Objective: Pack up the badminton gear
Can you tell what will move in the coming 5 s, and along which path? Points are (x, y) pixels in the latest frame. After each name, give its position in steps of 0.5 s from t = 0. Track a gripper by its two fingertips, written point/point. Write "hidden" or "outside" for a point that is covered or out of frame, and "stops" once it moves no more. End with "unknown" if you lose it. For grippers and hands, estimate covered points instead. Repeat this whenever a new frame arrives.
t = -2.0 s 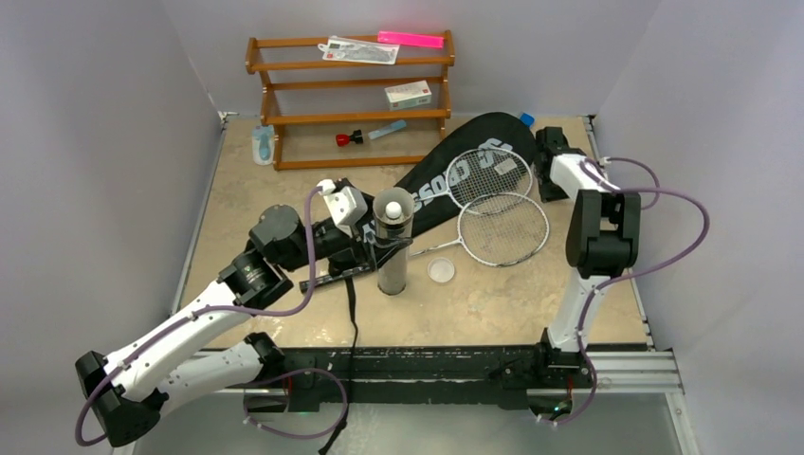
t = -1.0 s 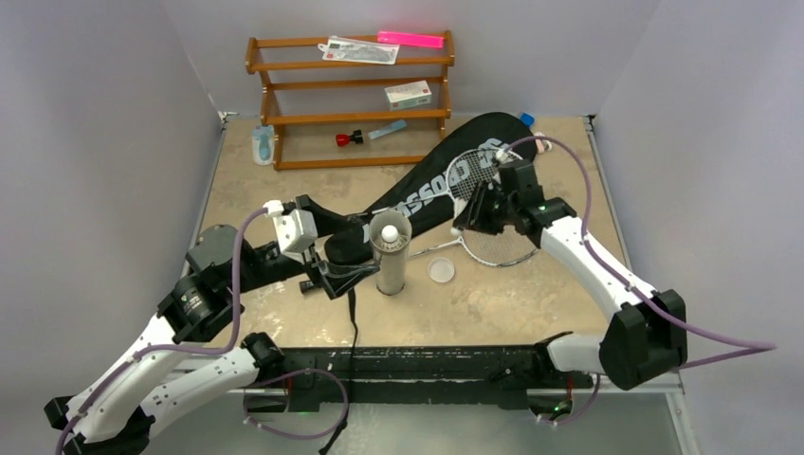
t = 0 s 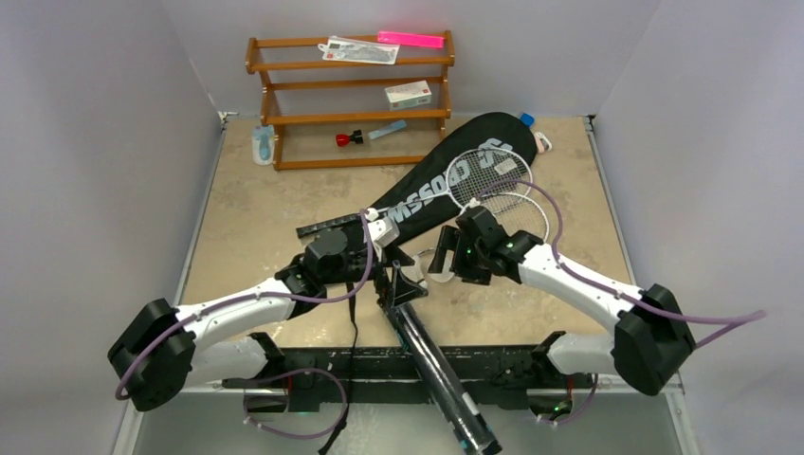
black shuttlecock tube: (442, 380) (440, 370) (427, 353) (398, 322) (381, 301) (381, 300) (381, 300) (378, 300) (375, 299) (380, 285) (386, 270)
white shuttlecock: hidden (496, 446) (493, 424) (469, 381) (450, 355) (450, 354) (450, 354) (450, 354) (453, 351) (440, 304) (426, 254)
white shuttlecock: (413, 271) (412, 279) (401, 276) (394, 271) hidden (400, 278) hidden hidden hidden hidden hidden
robot's left gripper: (416, 262)/(427, 291) (381, 246)/(407, 261) (359, 243)/(385, 246) (314, 233)/(343, 224) (317, 235)/(345, 229) (362, 238)/(384, 259) (412, 279)/(404, 321) (409, 301)/(393, 339) (408, 302)/(399, 325) (412, 287)/(406, 312) (400, 241)/(408, 272)
robot's right gripper: (431, 269)/(462, 278) (417, 315)/(444, 299) (420, 358)/(439, 341) (370, 308)/(386, 288) (376, 300)/(400, 271) (421, 340)/(445, 316) (439, 332)/(465, 319) (451, 328)/(476, 319) (457, 322)/(482, 316) (464, 288)/(490, 280) (446, 189)/(483, 172)

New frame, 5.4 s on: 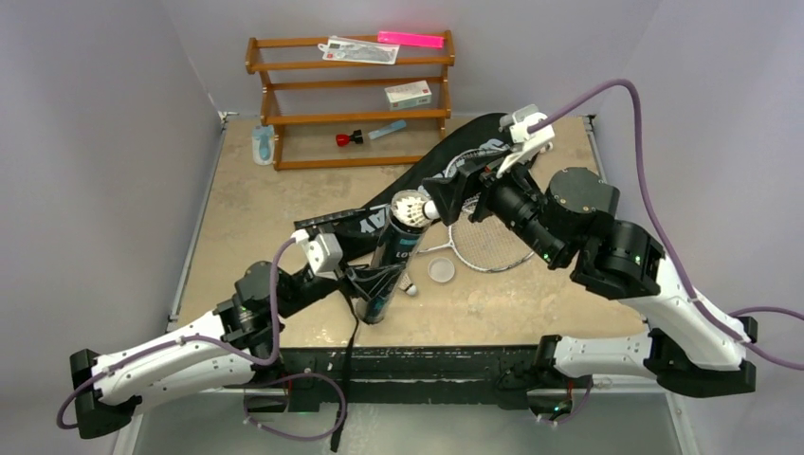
white shuttlecock: (413, 210) (406, 213) (398, 218) (396, 220) (390, 220) (387, 219) (387, 216) (385, 217) hidden (394, 220) (393, 221)
white shuttlecock: (404, 283) (407, 283) (407, 282) (407, 282) (417, 275) (422, 271) (422, 271) (422, 271) (422, 271) (422, 271) hidden
robot's right gripper: (425, 177)/(463, 158) (404, 178)/(440, 156) (400, 196)/(430, 173) (418, 219)/(430, 205) (398, 217)/(404, 209) (387, 209)/(393, 202) (389, 193)/(401, 180) (368, 186)/(368, 186) (391, 208)/(391, 208) (418, 196)/(419, 196) (446, 267)/(454, 263)

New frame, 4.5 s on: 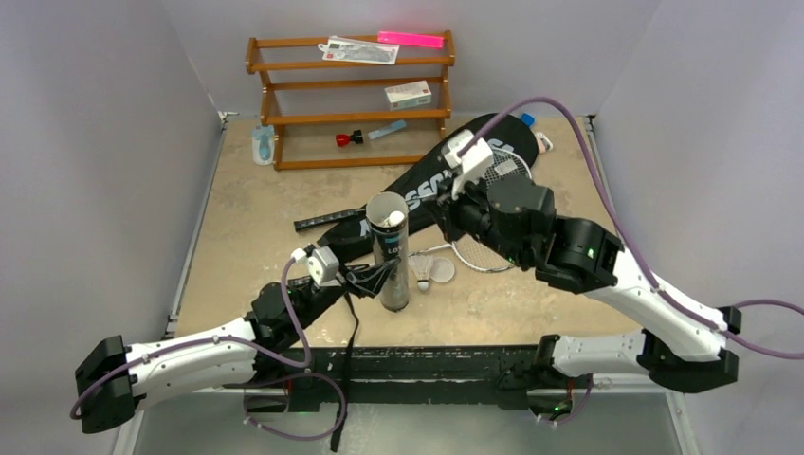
white shuttlecock: (422, 271) hidden hidden hidden (419, 269) (430, 293) (440, 317) (429, 323) (417, 329) (409, 322) (406, 303)
robot's left gripper: (380, 234)/(398, 254) (376, 233)/(399, 259) (370, 237)/(397, 267) (352, 235)/(381, 266) (339, 239)/(368, 269) (356, 260)/(376, 298) (382, 291)/(389, 332) (394, 318)/(390, 355) (403, 328)/(396, 357) (401, 333)/(401, 335) (396, 306)/(397, 308)
robot's right gripper: (423, 198)/(423, 198) (446, 269)/(454, 265) (419, 280)/(446, 272) (418, 283)/(433, 279) (421, 280)/(429, 278) (434, 281)/(442, 278) (450, 334)/(456, 330) (435, 349)/(438, 345) (428, 349)/(428, 345) (424, 345)/(430, 329) (417, 309)/(427, 294)

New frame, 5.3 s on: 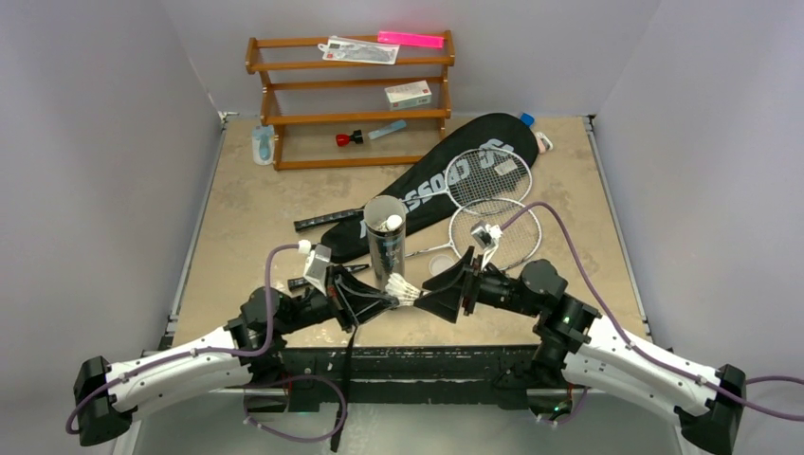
white shuttlecock: (392, 224) (392, 224) (392, 224) (393, 225) (394, 225) (392, 223) (393, 221) (391, 215) (397, 218) (412, 226) hidden
white shuttlecock: (403, 290) (403, 286) (402, 284) (407, 286) (425, 288) (439, 281) (442, 272) (447, 245) (438, 204) (417, 204) (428, 217)
robot's left gripper: (399, 297)/(399, 298) (395, 290)/(395, 292) (396, 290)/(396, 291) (393, 287)/(396, 299) (366, 271)/(382, 291) (367, 249)/(394, 283) (381, 235)/(409, 270) (379, 223)/(401, 245) (390, 230)/(408, 256) (403, 231)/(417, 259) (406, 232)/(419, 260)
robot's right gripper: (414, 301)/(421, 285) (415, 297)/(421, 284) (413, 295)/(419, 284) (418, 289)/(421, 286) (441, 296)/(446, 291) (456, 282)/(462, 277) (456, 277)/(462, 272) (464, 253)/(470, 248) (462, 192)/(469, 185) (435, 207)/(441, 199) (448, 220)/(454, 212)

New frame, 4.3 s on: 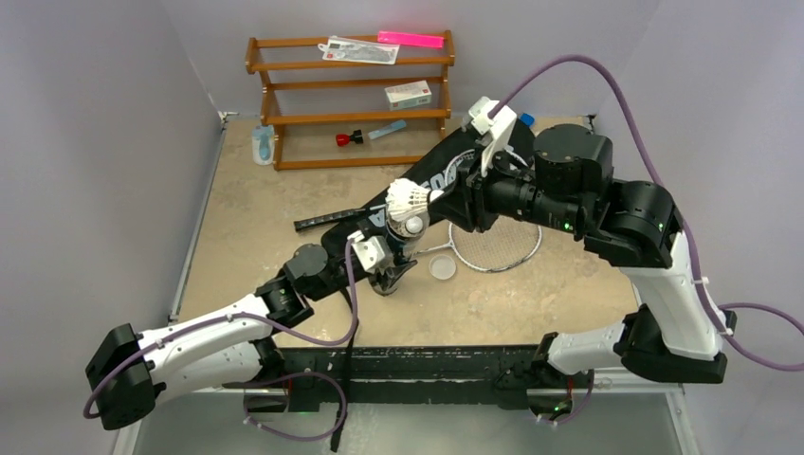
white shuttlecock: (411, 199) (428, 216) (426, 220) (428, 220) (431, 220) (426, 222) (428, 226) (432, 228) (433, 229) stops
robot's left gripper: (401, 231)/(416, 259) (405, 232)/(419, 260) (407, 234)/(420, 263) (409, 236)/(421, 265) (409, 236)/(420, 265) (410, 236)/(422, 265) (411, 237)/(422, 266) (412, 239)/(423, 269) stops
robot's right gripper: (432, 200)/(439, 193) (450, 217)/(456, 209) (447, 219)/(453, 212) (452, 217)/(458, 209) (451, 220)/(457, 212) (447, 223)/(453, 215) (450, 227)/(457, 220) (454, 228)/(461, 221) (454, 228)/(460, 221) (455, 230)/(462, 223) (458, 233)/(465, 226)

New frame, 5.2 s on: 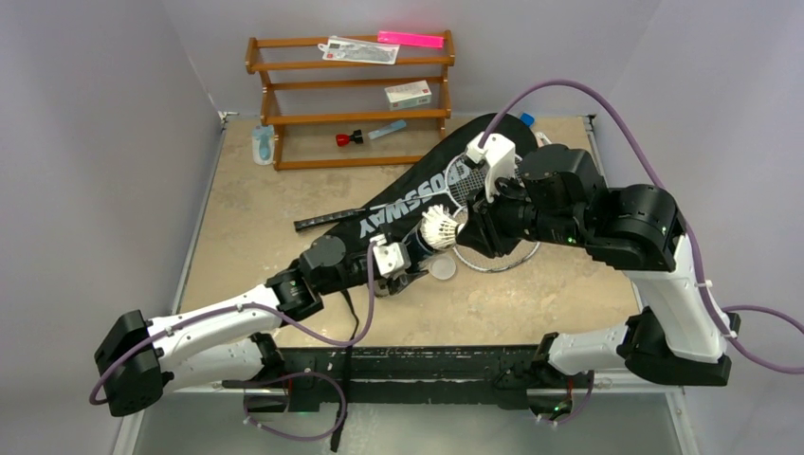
black shuttlecock tube: (412, 253) (412, 251) (412, 250) (410, 251) (405, 254) (398, 247) (395, 241) stops
white shuttlecock: (442, 227) (444, 225) (445, 225) (440, 225) (424, 213) (404, 199) (395, 189) stops
robot's left gripper: (418, 240)/(428, 270) (418, 237)/(429, 266) (418, 237)/(429, 266) (417, 237)/(428, 266) (412, 238)/(425, 265) (402, 232)/(419, 255) (397, 221)/(417, 241) stops
robot's right gripper: (459, 234)/(466, 227) (461, 234)/(468, 226) (456, 243)/(470, 225) (448, 250)/(477, 216) (454, 248)/(479, 202) (423, 241)/(449, 195) (406, 214)/(436, 176) (395, 192)/(424, 163) (396, 180)/(419, 158) (397, 178)/(409, 166) (397, 180)/(407, 170)

